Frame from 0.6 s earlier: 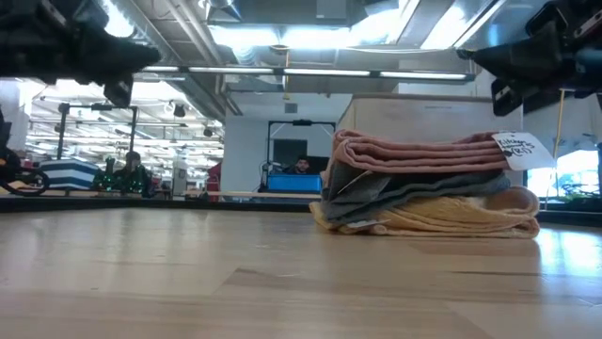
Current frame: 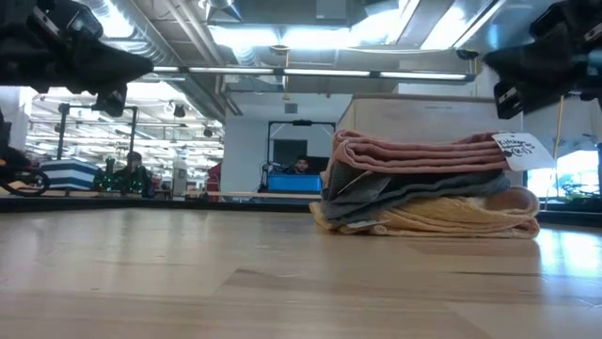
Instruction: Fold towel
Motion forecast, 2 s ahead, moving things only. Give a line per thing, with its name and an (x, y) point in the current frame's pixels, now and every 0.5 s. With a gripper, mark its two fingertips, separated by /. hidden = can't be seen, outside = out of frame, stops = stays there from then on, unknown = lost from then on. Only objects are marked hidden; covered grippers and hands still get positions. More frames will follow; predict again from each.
right gripper: (483, 59)/(484, 57) (488, 69)/(490, 66) (492, 76)/(495, 73) stops

